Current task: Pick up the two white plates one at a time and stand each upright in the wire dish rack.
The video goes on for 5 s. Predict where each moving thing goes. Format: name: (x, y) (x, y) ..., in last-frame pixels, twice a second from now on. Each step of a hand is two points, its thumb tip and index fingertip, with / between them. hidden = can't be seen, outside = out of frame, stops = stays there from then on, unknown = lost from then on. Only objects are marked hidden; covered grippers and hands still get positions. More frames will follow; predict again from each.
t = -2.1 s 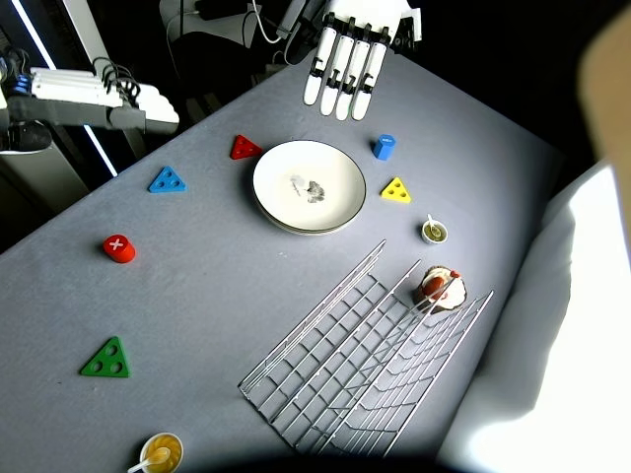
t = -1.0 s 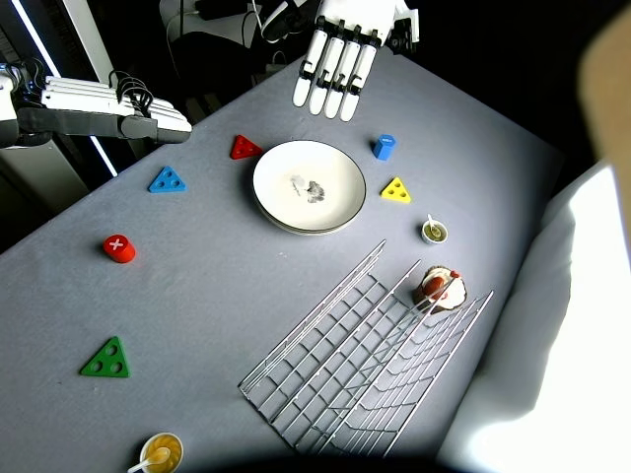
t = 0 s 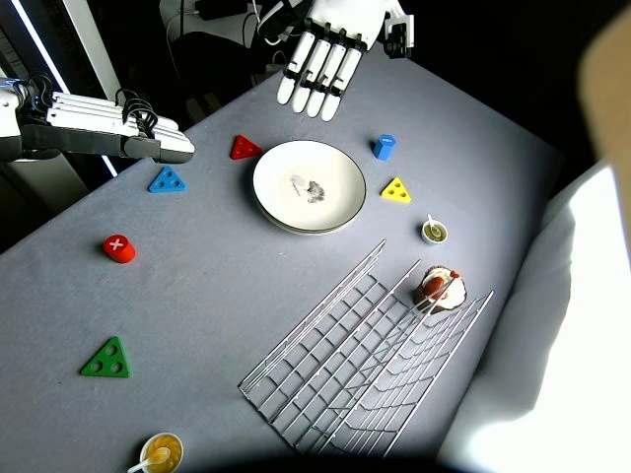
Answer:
white plate with black rim: (310, 186) (310, 186) (310, 186) (310, 186) (310, 186) (309, 187) (305, 191) (299, 198) (293, 204) stops
left robot hand: (58, 150)/(177, 125) (59, 160)/(183, 136) (60, 170)/(189, 147) (61, 179)/(194, 156) (61, 179)/(193, 157) (63, 176)/(194, 154) (73, 174)/(193, 156) (96, 197)/(202, 162) (124, 234)/(218, 169) (157, 262)/(241, 192) (186, 267)/(264, 198)
right robot hand: (261, 37)/(282, 102) (267, 52)/(288, 118) (273, 66)/(293, 134) (279, 79)/(299, 149) (283, 87)/(305, 157) (285, 94)/(307, 162) (278, 102)/(300, 169) (264, 110)/(288, 179) (249, 117)/(274, 189) stops

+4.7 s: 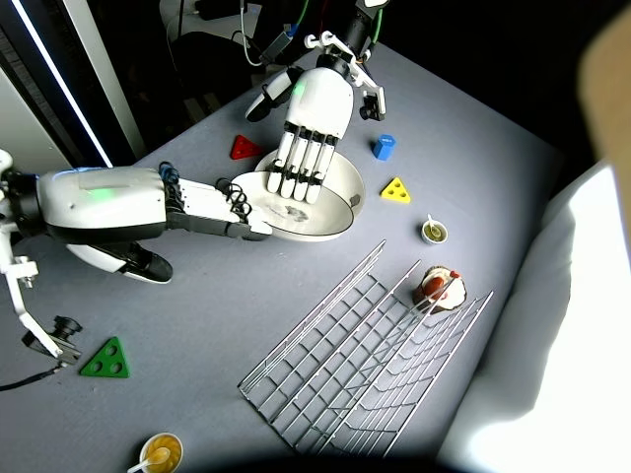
white plate with black rim: (292, 206) (292, 206) (293, 207) (293, 207) (293, 208) (298, 206) (306, 193) (313, 171) (321, 172) (329, 189) (338, 205)
left robot hand: (171, 274)/(250, 202) (196, 262)/(273, 196) (221, 250)/(296, 190) (244, 246)/(314, 195) (258, 247)/(311, 211) (263, 230)/(294, 205) (265, 201)/(295, 178) (267, 170)/(302, 144) (277, 163)/(316, 141) (292, 171)/(335, 158) (307, 179)/(353, 175)
right robot hand: (247, 120)/(272, 191) (248, 121)/(272, 192) (249, 122)/(272, 192) (249, 122)/(272, 192) (248, 122)/(273, 193) (260, 118)/(291, 189) (285, 106)/(325, 174) (307, 89)/(350, 155) (315, 81)/(360, 147) stops

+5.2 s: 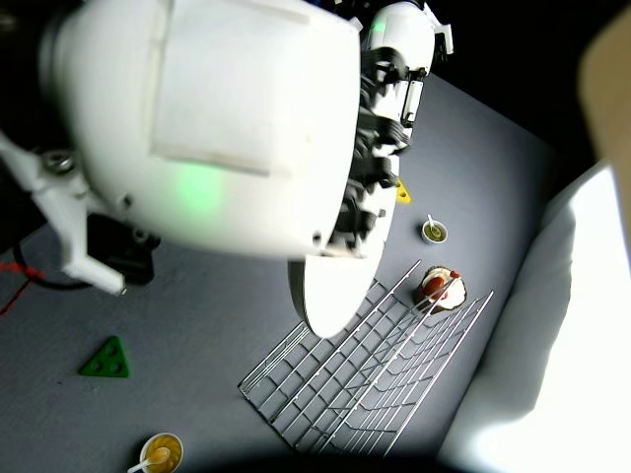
white plate with black rim: (341, 212) (359, 278) (355, 304) (368, 322) (386, 333) (383, 338) (379, 344) (375, 349) (370, 352) stops
left robot hand: (314, 182)/(361, 181) (343, 248)/(392, 250) (343, 276)/(390, 281) (356, 291)/(405, 301) (377, 295)/(430, 314) (370, 303)/(419, 322) (364, 311)/(409, 330) (363, 311)/(408, 338) (387, 278)/(446, 344) (411, 249)/(491, 353) (399, 239)/(523, 388)
right robot hand: (314, 80)/(360, 146) (314, 79)/(360, 145) (314, 79)/(359, 145) (313, 78)/(358, 144) (309, 75)/(351, 141) (300, 72)/(336, 139) (292, 69)/(320, 137) (285, 67)/(307, 137) (284, 75)/(306, 145) (281, 84)/(302, 154) (285, 92)/(306, 160)

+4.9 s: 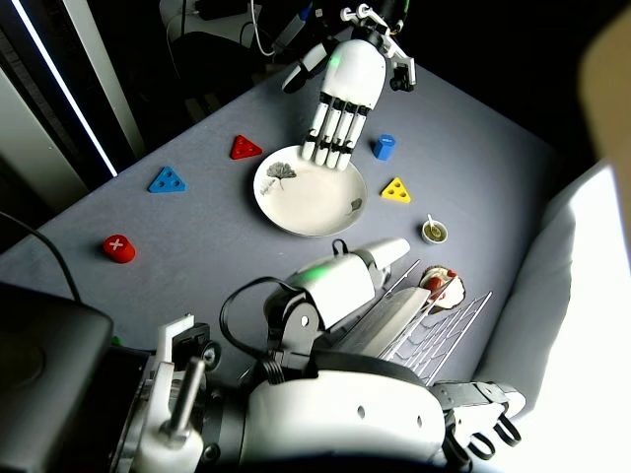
white plate with leaf pattern: (310, 191) (312, 184) hidden (317, 175) stops
left robot hand: (408, 245)/(522, 399) (358, 220)/(528, 324) (294, 226)/(540, 172) (269, 223)/(422, 122) (227, 216)/(334, 138) (237, 207)/(335, 134) (248, 199)/(337, 131) (259, 199)/(344, 138) (267, 205)/(350, 150) (259, 207)/(334, 155) (263, 206)/(330, 162)

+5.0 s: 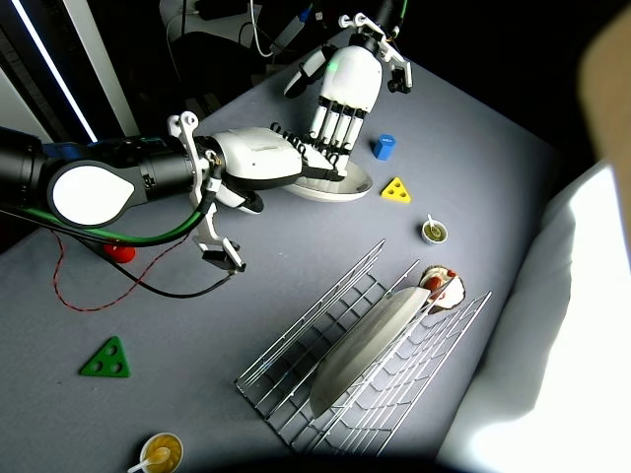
white plate with leaf pattern: (317, 175) (317, 176) (316, 179) (310, 179) (302, 183) (294, 155) (294, 145) (305, 145) (309, 175) (314, 212) (317, 238)
left robot hand: (263, 206)/(330, 162) (271, 213)/(321, 175) (276, 200)/(309, 177) (268, 196)/(296, 177) (261, 176)/(287, 155) (253, 137)/(281, 119) (256, 116)/(292, 106) (275, 111)/(315, 104) (288, 141)/(331, 139) (293, 178)/(339, 176) (297, 206)/(343, 208)
right robot hand: (287, 97)/(307, 165) (287, 97)/(307, 165) (289, 93)/(310, 161) (313, 86)/(352, 150) (336, 77)/(384, 138) (343, 67)/(389, 127) (345, 58)/(392, 117) (344, 56)/(390, 116) (347, 56)/(395, 113) (342, 57)/(391, 117) (339, 59)/(387, 119)

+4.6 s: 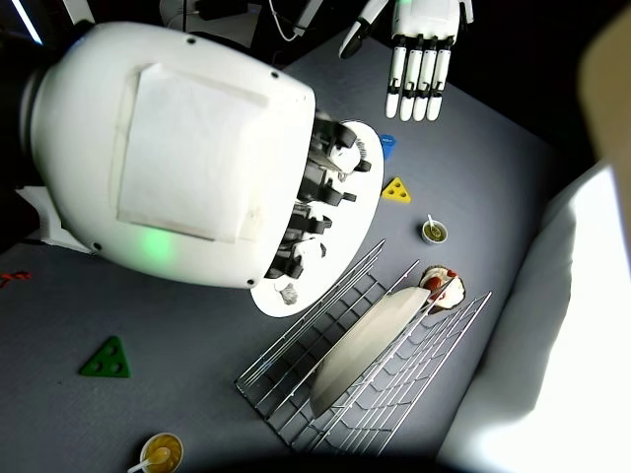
white plate with leaf pattern: (314, 219) (318, 243) (321, 266) (323, 290) (330, 295) (332, 314) (330, 319) (330, 325) stops
left robot hand: (294, 185)/(341, 183) (298, 212)/(343, 214) (302, 238)/(345, 244) (305, 265)/(345, 273) (317, 272)/(357, 280) (319, 285)/(362, 301) (319, 275)/(371, 301) (330, 229)/(431, 287) (314, 195)/(450, 231) (195, 185)/(360, 124) (121, 197)/(255, 116)
right robot hand: (341, 57)/(390, 117) (338, 59)/(387, 119) (335, 61)/(383, 121) (334, 62)/(383, 122) (334, 62)/(383, 122) (334, 62)/(383, 122) (333, 63)/(381, 123) stops

